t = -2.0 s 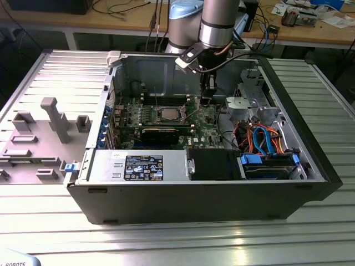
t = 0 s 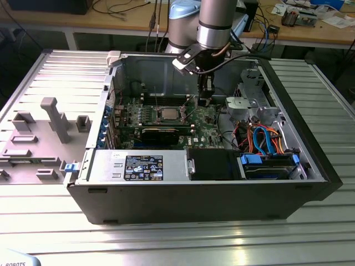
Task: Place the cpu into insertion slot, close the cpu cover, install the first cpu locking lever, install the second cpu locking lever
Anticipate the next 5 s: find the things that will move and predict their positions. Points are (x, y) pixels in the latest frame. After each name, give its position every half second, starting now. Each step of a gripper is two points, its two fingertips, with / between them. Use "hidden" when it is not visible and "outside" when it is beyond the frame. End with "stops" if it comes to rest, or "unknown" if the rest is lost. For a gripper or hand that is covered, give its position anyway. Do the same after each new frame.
gripper: (202, 105)/(202, 104) (201, 105)/(201, 104) (199, 105)/(199, 104) (198, 104)/(198, 104) (198, 104)/(198, 104) (198, 105)/(198, 104) (196, 105)/(196, 105) (196, 105)/(196, 105) (196, 105)/(196, 105) (193, 105)/(193, 105) (191, 105)/(191, 105)

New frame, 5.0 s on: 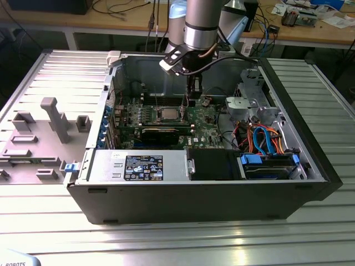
metal CPU socket cover: (185, 106) (184, 106) (184, 106) (184, 106) (183, 106) (183, 106) (179, 108) (176, 109) (173, 111) stops

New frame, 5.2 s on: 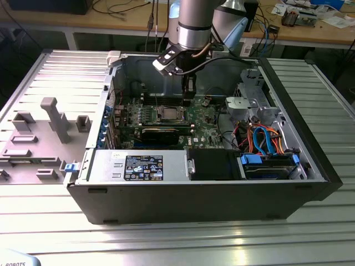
gripper: (185, 105)/(185, 105) (180, 106)/(180, 106) (176, 107)/(176, 106) (173, 107)/(173, 107) (173, 107)/(173, 107) (173, 107)/(173, 107) (172, 108)/(172, 108) (168, 109)/(168, 109) (164, 110)/(164, 110) (162, 113)/(162, 113) (162, 114)/(162, 114)

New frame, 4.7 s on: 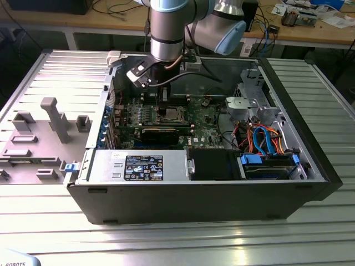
gripper: (162, 114)/(162, 114) (162, 115)/(162, 114) (162, 113)/(162, 113) (168, 113)/(168, 113) (171, 113)/(171, 113) (171, 113)/(171, 113) (171, 113)/(171, 113) (171, 112)/(171, 112) (171, 109)/(171, 109) stops

